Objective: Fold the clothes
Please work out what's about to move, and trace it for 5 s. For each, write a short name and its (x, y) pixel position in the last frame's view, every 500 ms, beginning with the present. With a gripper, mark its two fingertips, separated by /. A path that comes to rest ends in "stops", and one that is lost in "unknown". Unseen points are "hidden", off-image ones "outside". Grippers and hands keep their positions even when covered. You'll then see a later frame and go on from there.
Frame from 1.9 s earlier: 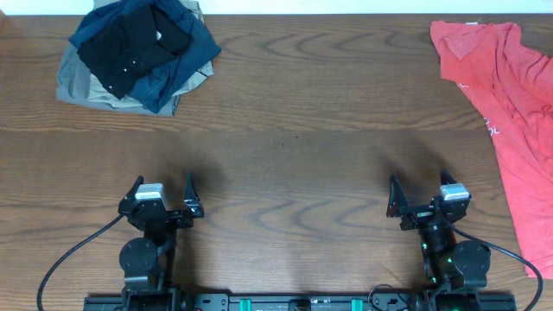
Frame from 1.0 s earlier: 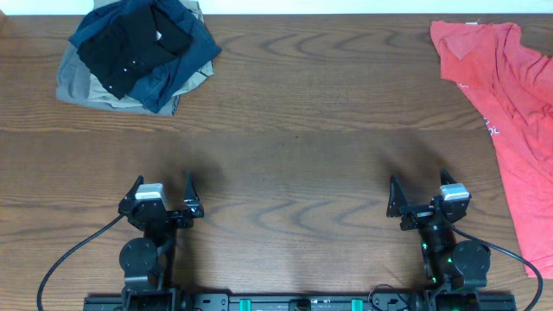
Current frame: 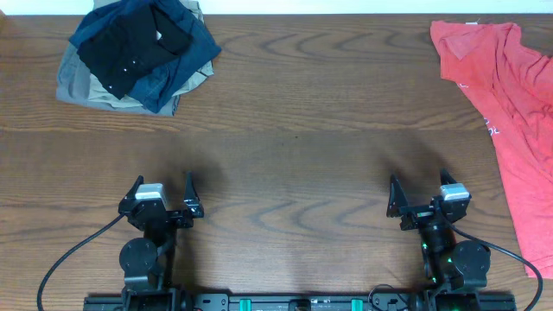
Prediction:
robot's right gripper: (393, 176)/(438, 170) (393, 176)/(438, 170) (366, 194)/(393, 180) (365, 201)/(381, 182) (391, 163)/(426, 147) (439, 42)/(490, 49) (442, 40)/(486, 41) (444, 58)/(475, 60) (439, 73)/(459, 74) stops

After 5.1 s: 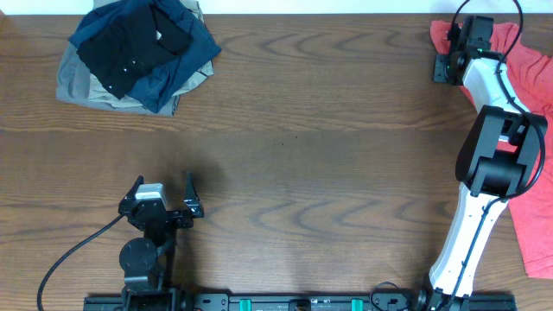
red t-shirt: (517, 119) (517, 119) (517, 119) (517, 119) (517, 119) (516, 119) (505, 113) (449, 83) (330, 107) (308, 117) (305, 117)
robot's right gripper: (443, 70)/(457, 71) (442, 70)/(458, 71) (440, 70)/(454, 71) (441, 71)/(455, 72) (451, 72)/(451, 72) (458, 60)/(459, 60) (444, 44)/(444, 44) (328, 29)/(328, 29) (205, 147)/(205, 147) (220, 144)/(252, 124) (333, 107)/(377, 104)

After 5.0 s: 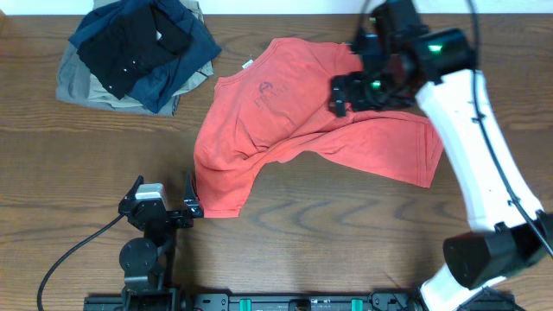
robot's right gripper: (333, 107)/(377, 104) (409, 96)/(460, 104) (429, 109)/(462, 119) (420, 116)/(443, 123) (420, 122)/(435, 127) (418, 122)/(432, 126) (413, 126)/(425, 130) (413, 125)/(426, 129) (417, 126)/(422, 128) (419, 127)/(419, 127) (427, 121)/(427, 121)

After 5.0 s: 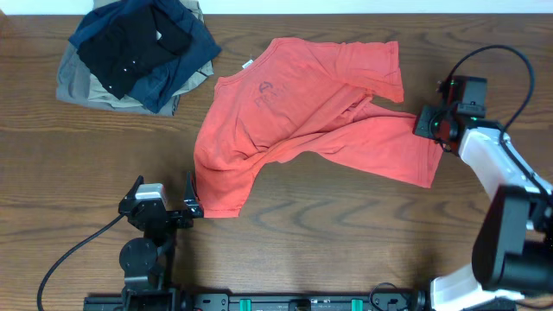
red t-shirt: (305, 117) (311, 120) (316, 122) (324, 128) stops
robot's left gripper: (143, 179)/(188, 177) (143, 179)/(189, 177) (143, 179)/(189, 177) (143, 179)/(189, 177) (145, 179)/(190, 177) (181, 178)/(219, 186) (197, 179)/(232, 185) (200, 173)/(234, 173) (202, 208)/(241, 208) (205, 214)/(243, 210) (219, 218)/(234, 216)
robot's right gripper: (427, 121)/(427, 121) (438, 131)/(438, 131) (466, 176)/(466, 176) (473, 196)/(473, 196) (467, 211)/(467, 211) (468, 209)/(468, 209) stops

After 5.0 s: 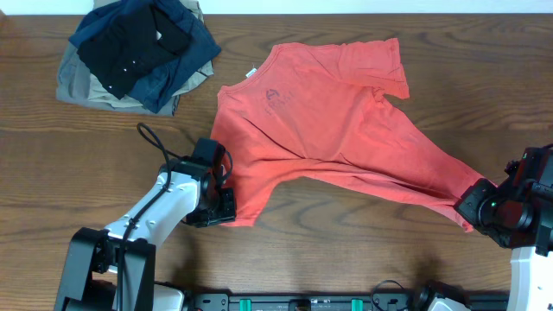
red t-shirt: (326, 131) (325, 133) (325, 143) (333, 150) (334, 151) (334, 151) (334, 151) (339, 148) (346, 144) (344, 123) (344, 116)
robot's left gripper: (219, 218)/(234, 216) (215, 221)/(216, 221) (191, 217)/(192, 217) (190, 218)/(191, 218) (190, 218)/(191, 217) (190, 217)/(191, 217) (190, 215)/(191, 215) (191, 213)/(192, 212) (193, 205)/(194, 205) (209, 195)/(210, 194) (212, 195)/(213, 195)
robot's right gripper: (468, 205)/(468, 205) (468, 205)/(468, 205) (457, 210)/(463, 215) (451, 179)/(488, 212) (475, 174)/(502, 213) (501, 186)/(515, 215) (489, 194)/(501, 217) (497, 200)/(497, 200) (518, 134)/(518, 134) outside (501, 63)/(532, 96)

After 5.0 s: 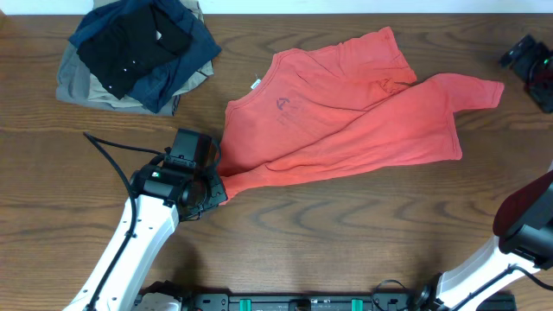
red t-shirt: (344, 116) (344, 116) (344, 116) (344, 116) (345, 118) (351, 125) stops
robot's right gripper: (501, 63)/(532, 96) (455, 122)/(486, 144) (444, 152)/(462, 165) (452, 159)/(452, 159) (457, 158)/(457, 158) (494, 142)/(494, 142) (456, 145)/(478, 161) (461, 153)/(479, 167) (445, 173)/(461, 183) (440, 177)/(460, 188) (440, 181)/(456, 190)

